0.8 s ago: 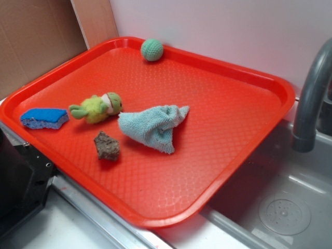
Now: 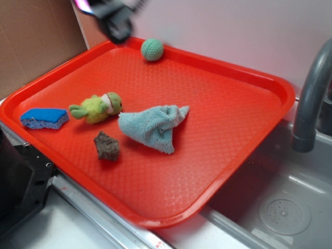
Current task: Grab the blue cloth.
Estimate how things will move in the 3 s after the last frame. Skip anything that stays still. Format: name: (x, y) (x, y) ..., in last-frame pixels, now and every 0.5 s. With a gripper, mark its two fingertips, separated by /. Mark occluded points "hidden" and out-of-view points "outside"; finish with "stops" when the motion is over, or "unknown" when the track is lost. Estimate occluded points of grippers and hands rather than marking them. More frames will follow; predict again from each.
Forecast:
light blue cloth: (153, 126) (153, 126) (153, 126) (155, 127) (152, 124) (101, 72) (71, 32)
robot's right gripper: (106, 29)/(128, 52) (176, 96)/(176, 132) (155, 106)/(151, 139) (160, 123)/(156, 152) (168, 135)/(169, 149) (113, 82)/(116, 89) (87, 44)/(95, 49)

